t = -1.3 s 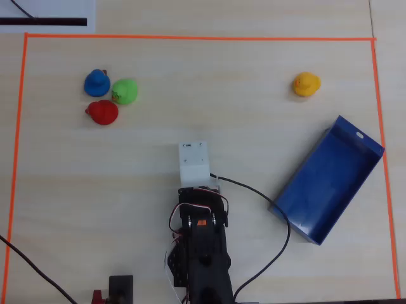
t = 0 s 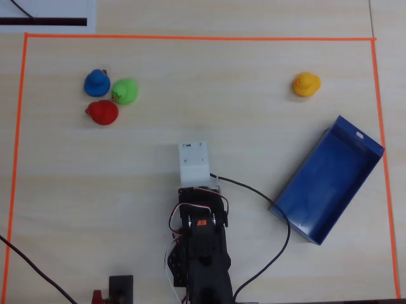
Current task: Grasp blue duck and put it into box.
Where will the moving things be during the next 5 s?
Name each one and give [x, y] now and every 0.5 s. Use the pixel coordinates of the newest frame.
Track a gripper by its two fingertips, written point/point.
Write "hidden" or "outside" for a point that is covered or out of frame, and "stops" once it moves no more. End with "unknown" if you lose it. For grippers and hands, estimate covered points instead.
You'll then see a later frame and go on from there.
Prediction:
blue rubber duck: [97, 83] [97, 83] [97, 83] [97, 83] hidden hidden hidden hidden [101, 81] hidden [357, 129]
black robot gripper: [196, 193]/[202, 192] [196, 193]/[202, 192] [195, 193]/[201, 192] [154, 123]/[161, 122] [99, 97]/[122, 93] [57, 77]/[92, 71] [71, 79]/[104, 75] [80, 84]/[111, 80] [90, 85]/[114, 80] [138, 47]/[158, 45] [276, 82]/[292, 92]

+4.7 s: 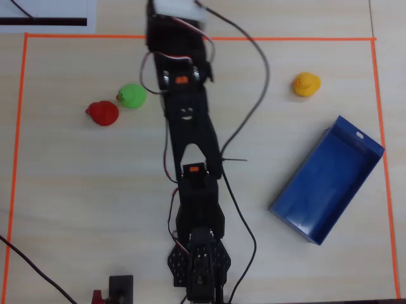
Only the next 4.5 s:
blue rubber duck: hidden [357, 129] hidden hidden hidden hidden [311, 187] stops
black robot gripper: [166, 23]/[187, 24] [350, 120]/[362, 137] [335, 147]/[347, 164] [321, 174]/[332, 192] [337, 162]/[345, 181] [285, 153]/[291, 165] [203, 155]/[209, 156] [200, 170]/[206, 170] [198, 184]/[203, 184] [196, 193]/[202, 192]

